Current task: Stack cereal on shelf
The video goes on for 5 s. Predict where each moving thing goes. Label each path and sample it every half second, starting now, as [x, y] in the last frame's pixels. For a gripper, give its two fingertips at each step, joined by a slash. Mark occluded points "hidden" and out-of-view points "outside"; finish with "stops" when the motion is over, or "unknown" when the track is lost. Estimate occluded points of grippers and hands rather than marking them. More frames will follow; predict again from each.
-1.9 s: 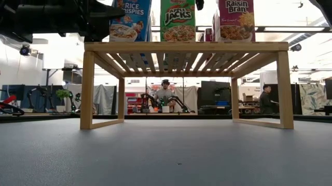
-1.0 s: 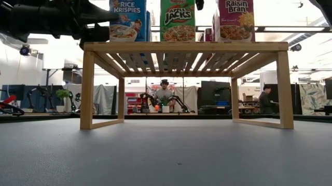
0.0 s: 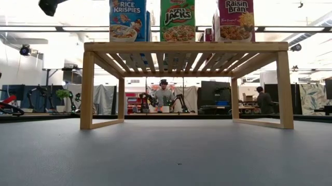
robot's left gripper: outside outside outside [70, 5]/[70, 5] [72, 16]/[72, 16] [83, 31]/[83, 31] [85, 42]/[85, 42] [86, 49]/[86, 49] [86, 50]/[86, 50] [87, 56]/[87, 56] [87, 58]/[87, 58]
robot's right gripper: outside outside [236, 7]/[237, 8] [272, 10]/[272, 10] [270, 38]/[270, 38] [263, 68]/[263, 68] [261, 87]/[261, 87] [254, 85]/[254, 85] [252, 87]/[252, 87] [252, 92]/[252, 92] [251, 91]/[251, 91]

